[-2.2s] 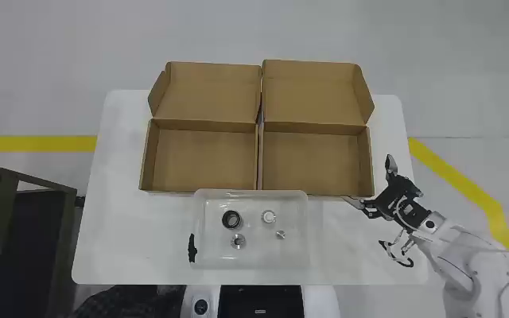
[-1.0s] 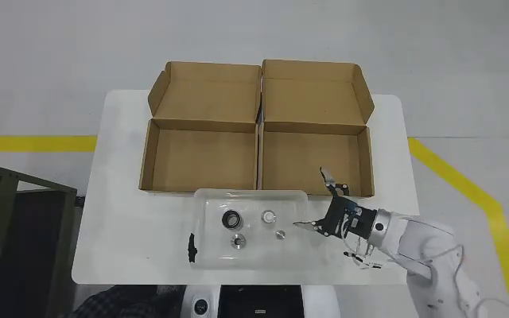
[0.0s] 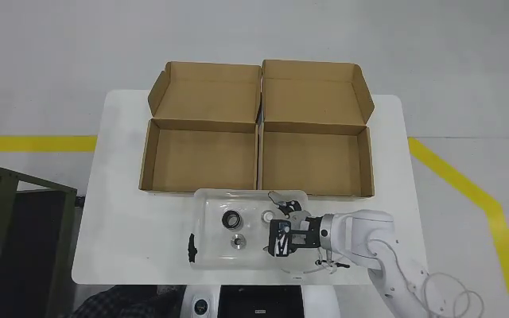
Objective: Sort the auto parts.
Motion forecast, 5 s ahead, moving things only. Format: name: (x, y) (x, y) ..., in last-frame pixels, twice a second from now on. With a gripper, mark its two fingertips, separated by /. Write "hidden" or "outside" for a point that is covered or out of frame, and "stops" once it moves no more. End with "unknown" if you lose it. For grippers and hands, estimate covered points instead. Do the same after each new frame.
small white plastic bottle: (269, 217) (269, 217) (269, 217) (268, 219) (262, 212) (261, 198) (269, 186) (274, 178) (278, 164) (286, 149) (281, 150)
robot's right gripper: (265, 252)/(269, 195) (265, 248)/(269, 201) (264, 232)/(267, 207) (260, 228)/(261, 213) (254, 220)/(256, 202) (252, 209)/(255, 189) (262, 194)/(268, 172) (264, 190)/(270, 168) (273, 167)/(280, 151) (278, 154)/(285, 140) (274, 155)/(281, 143)

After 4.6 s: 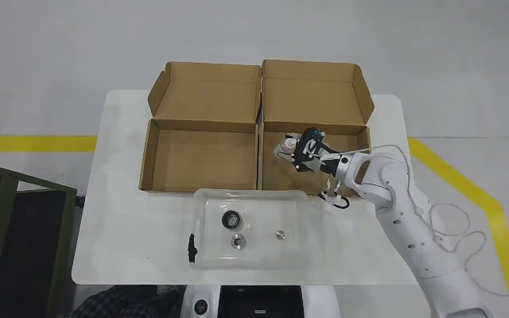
robot's right gripper: (278, 153)/(284, 140) (274, 156)/(280, 144) (271, 167)/(290, 128) (274, 193)/(290, 139) (272, 229)/(281, 169) (275, 252)/(277, 194) (277, 255)/(276, 201) (277, 253)/(273, 213) (276, 245)/(274, 222) (274, 238)/(274, 231) (265, 236)/(265, 228)

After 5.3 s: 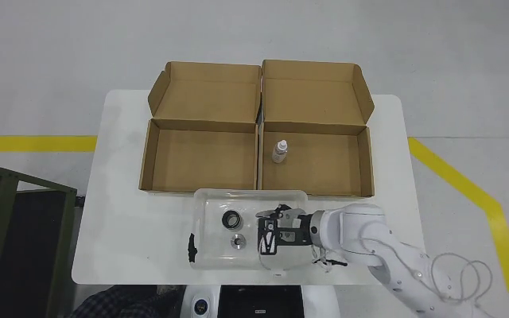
small shiny metal fitting: hidden (263, 196) (265, 187) (269, 181) (275, 176) (295, 167) hidden hidden hidden hidden hidden
robot's right gripper: (259, 226)/(259, 218) (256, 202)/(258, 194) (255, 192)/(257, 182) (259, 186)/(262, 176) (267, 181)/(270, 172) (289, 170)/(291, 163) (296, 165)/(298, 159) (295, 165)/(297, 159) (288, 170)/(296, 147) (290, 174)/(308, 129) (273, 193)/(288, 141)

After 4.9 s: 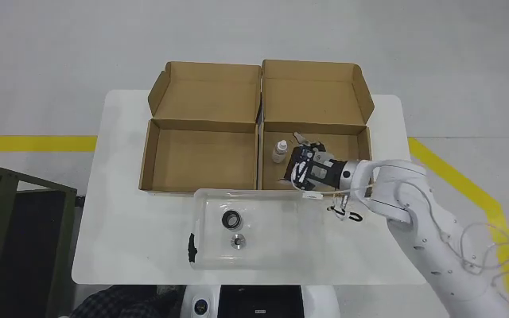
black cylindrical sleeve: (232, 220) (232, 220) (232, 220) (232, 220) (232, 220) (231, 219) (225, 218) (227, 211) (233, 200) (240, 190) (244, 182)
robot's right gripper: (279, 185)/(295, 136) (251, 221)/(258, 165) (234, 238)/(233, 190) (228, 243)/(226, 202) (229, 235)/(228, 201) (227, 234)/(225, 203) (222, 231)/(221, 208) (221, 227)/(220, 203) (227, 217)/(227, 189) (234, 205)/(236, 175) (238, 199)/(242, 168)

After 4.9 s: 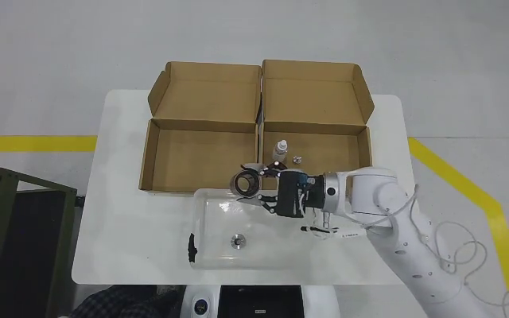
black cylindrical sleeve: (245, 184) (242, 177) (236, 167) (230, 152) (228, 147) stops
robot's right gripper: (238, 200)/(241, 169) (237, 194)/(241, 164) (228, 182)/(233, 155) (224, 164)/(230, 141) (223, 154)/(229, 133) (224, 154)/(229, 134) (224, 158)/(232, 126) (215, 181)/(220, 138) (222, 242)/(218, 195) (233, 254)/(226, 209) (237, 257)/(231, 215)

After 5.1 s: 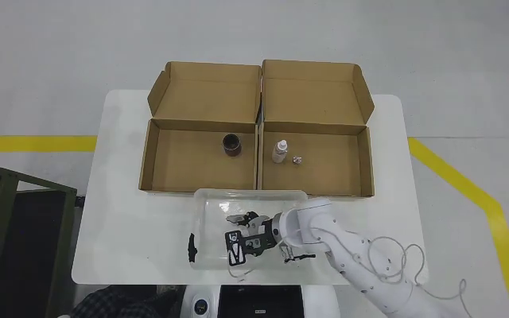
silver metal bushing: hidden hidden hidden (224, 227) (227, 196) (230, 180) (230, 176) (231, 173) hidden hidden hidden
robot's right gripper: (238, 257)/(231, 216) (236, 255)/(230, 227) (228, 246)/(225, 231) (218, 236)/(216, 219) (219, 205)/(220, 187) (222, 190)/(225, 170) (221, 187)/(225, 169) (223, 174)/(226, 158) (219, 174)/(221, 159) (220, 176)/(221, 162) (222, 178)/(222, 165)

